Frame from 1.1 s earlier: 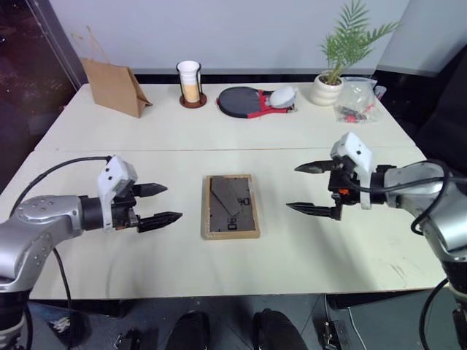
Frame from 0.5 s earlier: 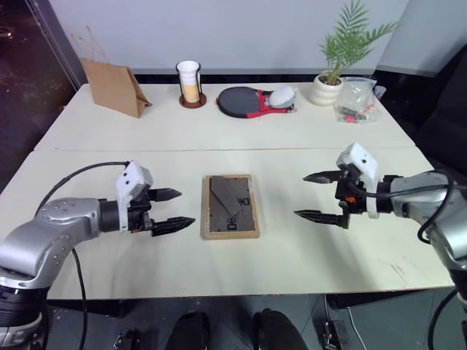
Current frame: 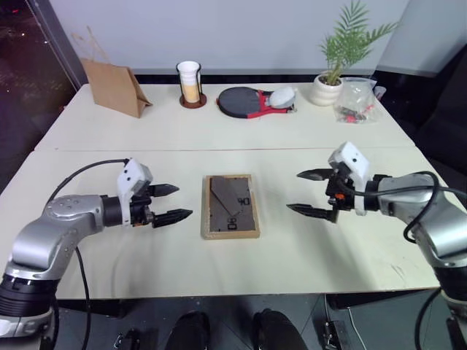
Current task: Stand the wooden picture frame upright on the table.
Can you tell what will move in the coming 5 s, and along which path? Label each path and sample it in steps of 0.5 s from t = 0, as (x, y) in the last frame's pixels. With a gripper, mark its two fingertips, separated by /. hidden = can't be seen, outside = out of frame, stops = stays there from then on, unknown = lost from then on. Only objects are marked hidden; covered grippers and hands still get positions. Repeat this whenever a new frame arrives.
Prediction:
wooden picture frame: (231, 206) (231, 206) (228, 210) (218, 218) (217, 220) (217, 221) (210, 217) (212, 209) (221, 184) stops
left gripper: (180, 188)/(193, 211) (196, 203)/(198, 205) (207, 213)/(208, 215) (199, 219)/(201, 221) (189, 224)/(191, 224) (196, 234)/(200, 231) (205, 230)/(209, 226) (205, 230)/(209, 227) (215, 206)/(219, 203) stops
right gripper: (296, 175)/(286, 206) (271, 192)/(271, 195) (250, 205)/(250, 208) (242, 213)/(242, 215) (249, 216)/(249, 218) (248, 224)/(248, 226) (232, 227)/(232, 230) (251, 207)/(251, 209) (242, 149)/(234, 174) (218, 143)/(209, 169) (218, 146)/(213, 176)

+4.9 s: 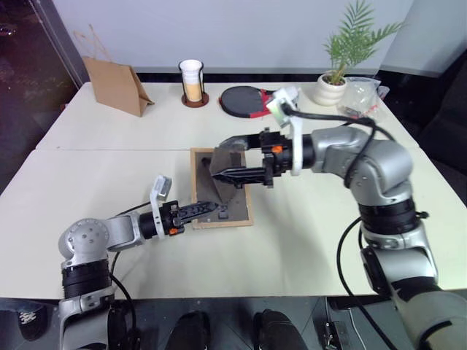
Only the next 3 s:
wooden picture frame: (220, 187) (227, 182) (231, 178) (231, 180) (220, 157) (222, 166) (224, 176)
left gripper: (215, 209)/(219, 206) (221, 204)/(225, 202) (225, 201)/(229, 198) (217, 208)/(223, 202) (155, 206)/(170, 224) (160, 197)/(176, 218) (169, 192)/(185, 214)
right gripper: (218, 145)/(212, 176) (215, 147)/(219, 178) (212, 148)/(225, 176) (225, 156)/(228, 171) (224, 163)/(222, 176) (242, 172)/(239, 191) (263, 180)/(260, 203)

